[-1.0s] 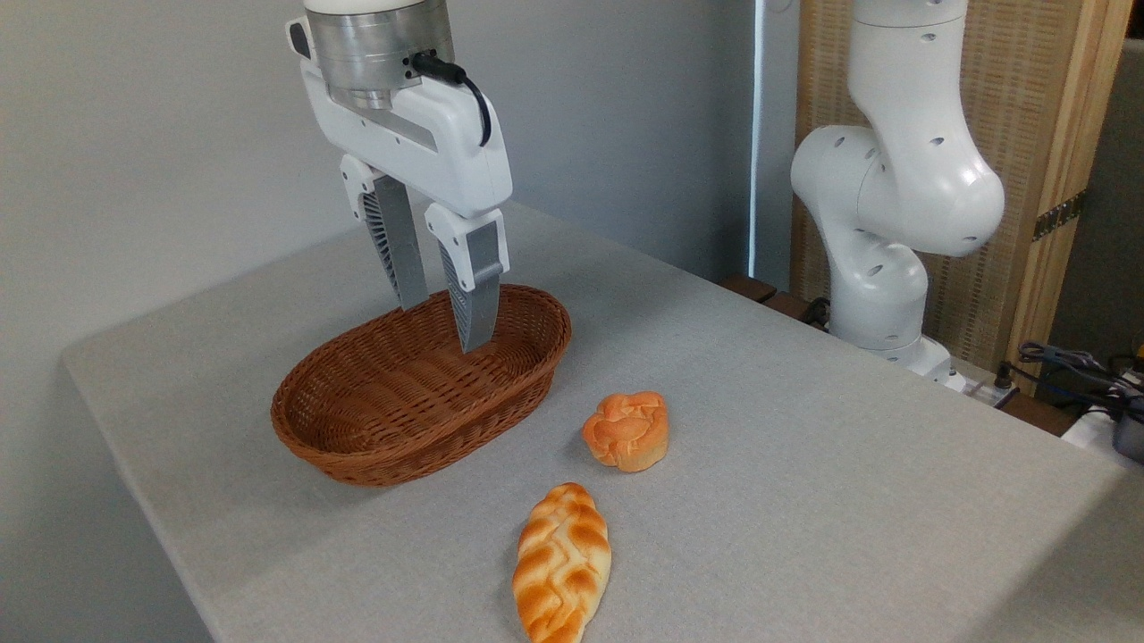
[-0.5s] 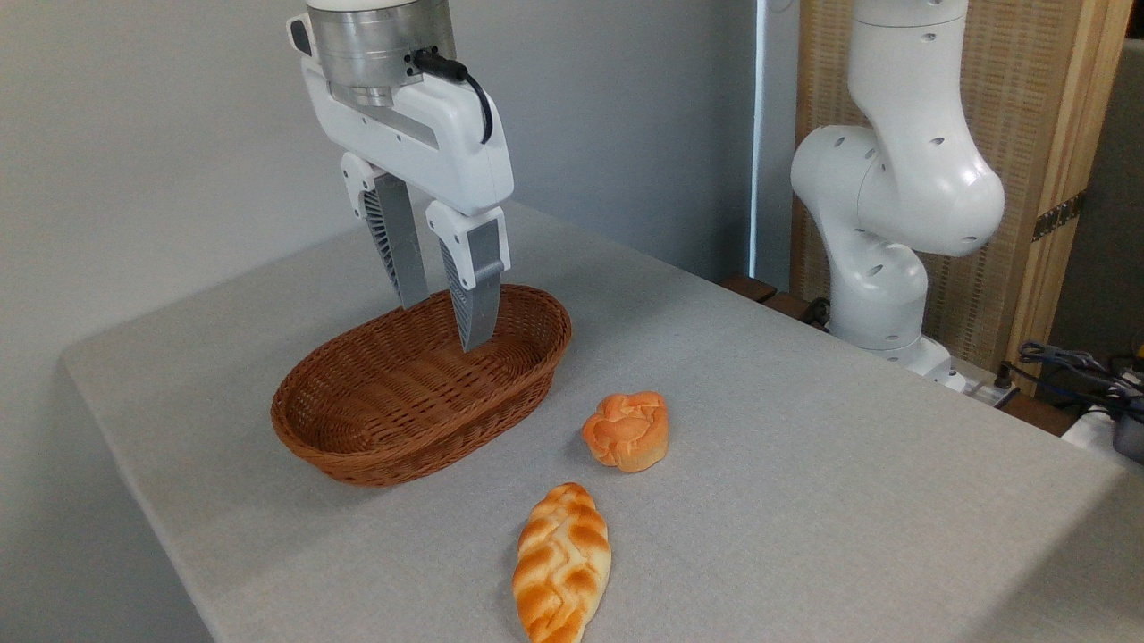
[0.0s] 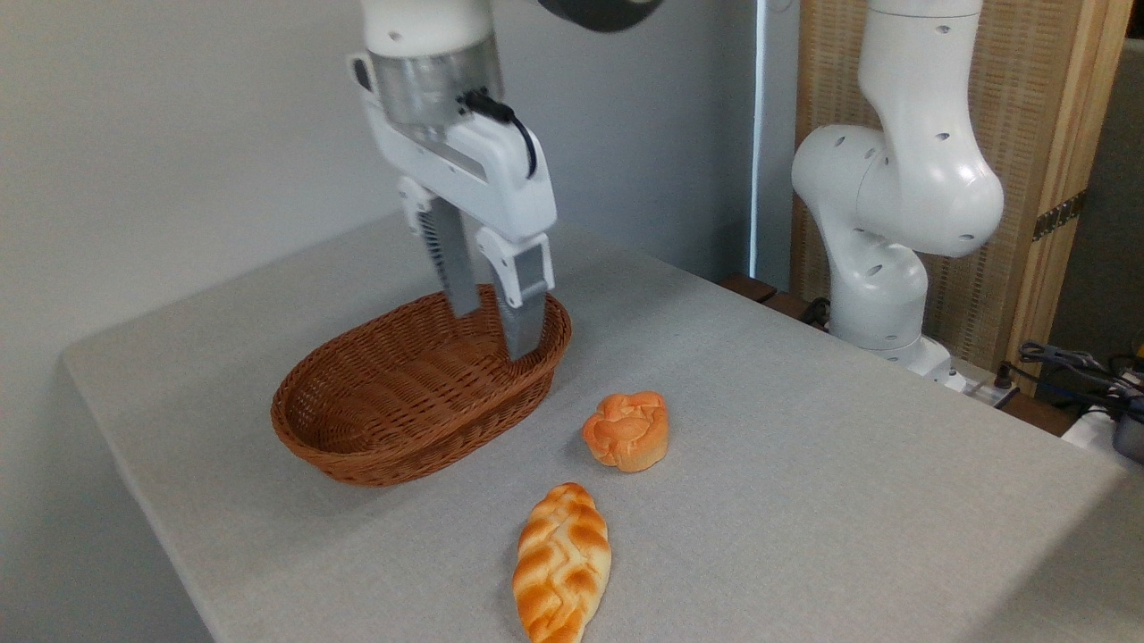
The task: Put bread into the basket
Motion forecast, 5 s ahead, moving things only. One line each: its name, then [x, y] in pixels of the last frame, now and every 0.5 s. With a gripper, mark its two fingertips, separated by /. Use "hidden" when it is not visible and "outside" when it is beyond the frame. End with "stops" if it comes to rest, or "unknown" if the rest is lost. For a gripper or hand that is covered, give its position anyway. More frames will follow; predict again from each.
round knotted bread roll: [627, 430] [627, 430] [627, 430] [628, 430] [611, 424] [521, 411] [430, 398] [358, 389] [361, 396] [363, 403] [365, 407]
robot gripper: [465, 313]/[522, 355] [577, 336]/[615, 384] [607, 375]/[631, 431] [620, 403]/[638, 455] [606, 417]/[620, 457] [515, 401]/[532, 437] [425, 386]/[443, 418] [355, 368]/[377, 398] [367, 342]/[400, 377] [380, 316]/[424, 356] [402, 297]/[453, 341]

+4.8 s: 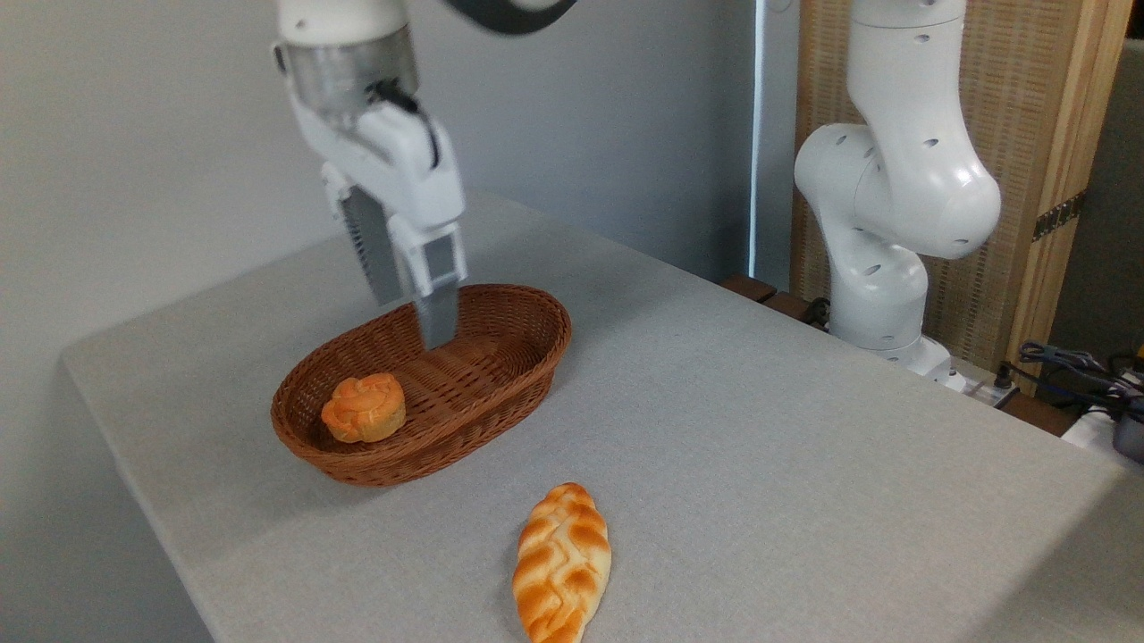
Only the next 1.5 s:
robot gripper: [388, 300]/[438, 343] [424, 291]/[477, 337] stops

